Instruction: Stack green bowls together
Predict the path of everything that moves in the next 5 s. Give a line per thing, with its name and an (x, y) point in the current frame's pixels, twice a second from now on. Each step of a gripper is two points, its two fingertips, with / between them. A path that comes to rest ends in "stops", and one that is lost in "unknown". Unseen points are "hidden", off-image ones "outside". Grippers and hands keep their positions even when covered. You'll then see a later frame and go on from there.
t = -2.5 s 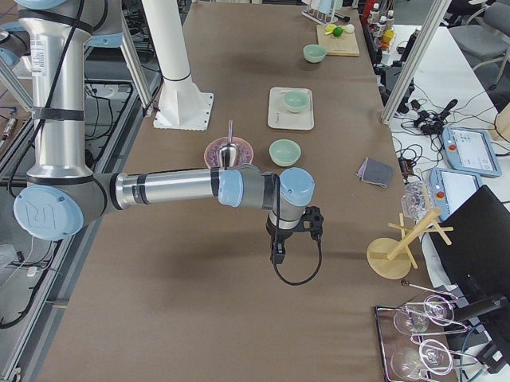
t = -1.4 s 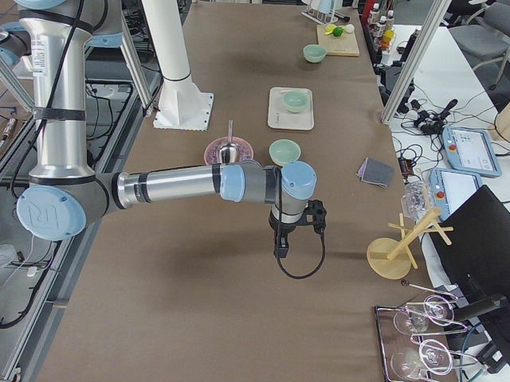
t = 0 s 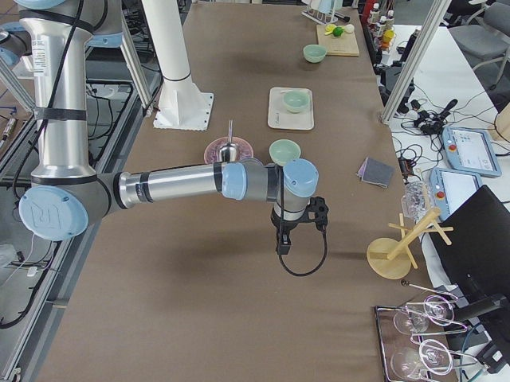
robot's left gripper: outside outside outside outside outside outside outside/(297, 5) (305, 9)/(306, 16) (307, 26)/(307, 33) (308, 35)/(309, 42) (309, 40)/(309, 45)
robot's right gripper: (278, 222)/(279, 249) (279, 222)/(280, 249) (278, 223)/(280, 250) (277, 223)/(279, 250) (277, 222)/(279, 249) (278, 222)/(280, 248) (286, 214)/(288, 240) (304, 196)/(306, 219) (313, 180)/(314, 201) (312, 170)/(313, 191) (311, 168)/(312, 188)

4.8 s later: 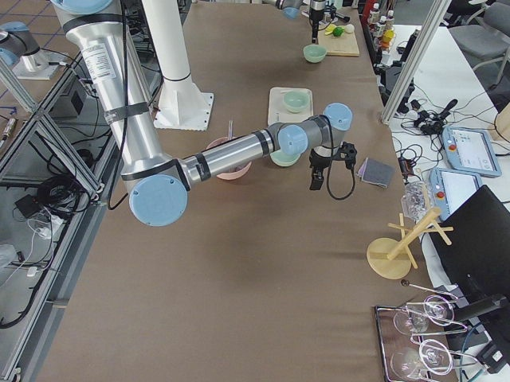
green bowl: (315, 53) (315, 53) (315, 53) (315, 53) (315, 53) (316, 53) (318, 52) (320, 52) (324, 54) (328, 56) (328, 56)
robot's left gripper: (309, 39)/(309, 44) (309, 41)/(309, 46) (309, 43)/(309, 48) (309, 44)/(309, 48) (310, 45)/(310, 48) (310, 46)/(310, 48) (312, 46)/(312, 47) (317, 43)/(317, 43) (320, 47)/(320, 48) stops
robot's right gripper: (312, 169)/(312, 189) (311, 167)/(312, 187) (312, 166)/(313, 186) (312, 166)/(313, 186) (312, 166)/(312, 186) (311, 167)/(312, 187) (311, 166)/(312, 186) (310, 161)/(311, 180) (301, 150)/(303, 167) (290, 153)/(292, 169) (286, 157)/(287, 169)

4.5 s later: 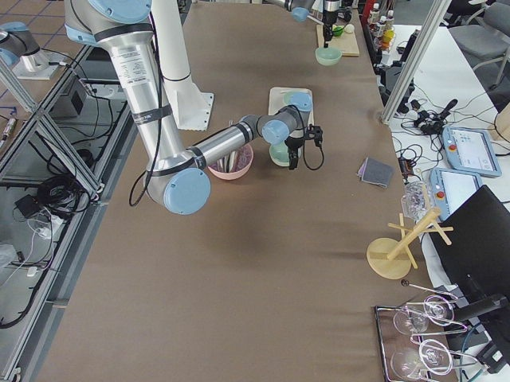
green bowl: (284, 152) (285, 151) (285, 150) (285, 149) (291, 139) (297, 130) (299, 130) stops
green bowl: (328, 56) (328, 56) (328, 56) (328, 56) (324, 64) (319, 72) (311, 80) (305, 87) (301, 90) (299, 92) (298, 93)
robot's left gripper: (322, 49)/(322, 49) (322, 49)/(322, 49) (322, 49)/(322, 49) (322, 49)/(322, 49) (321, 52)/(321, 52) (313, 64)/(313, 64) (307, 73)/(307, 73) (299, 82)/(299, 83) (295, 85)/(295, 85) stops
robot's right gripper: (290, 153)/(292, 169) (286, 157)/(287, 169) (286, 163)/(286, 164) (286, 159)/(286, 160) (292, 148)/(292, 149) (297, 142)/(297, 142) stops

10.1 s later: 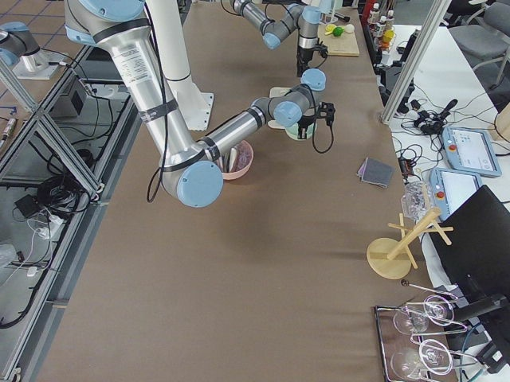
green bowl: (300, 127) (304, 114) (309, 95) (304, 87) (300, 86) (297, 87) (297, 89) (297, 90) stops
robot's left gripper: (296, 79)/(299, 87) (299, 67)/(303, 74) (298, 51)/(300, 58) stops
robot's right gripper: (300, 137)/(300, 138) (304, 125)/(304, 126) (309, 105)/(309, 106) (304, 94)/(304, 95) (297, 98)/(297, 99) (296, 97)/(296, 98) (297, 96)/(297, 97) (298, 97)/(298, 98) stops

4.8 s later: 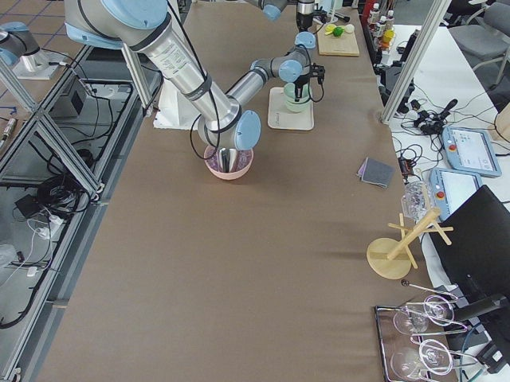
robot's right gripper: (297, 100)/(297, 101) (297, 101)/(297, 102) (297, 101)/(297, 102) (297, 102)/(297, 103) (298, 103)/(298, 103) (298, 102)/(298, 103) (297, 103)/(297, 103) (297, 103)/(297, 104) (297, 102)/(297, 103) (298, 96)/(298, 106) (303, 93)/(303, 107)

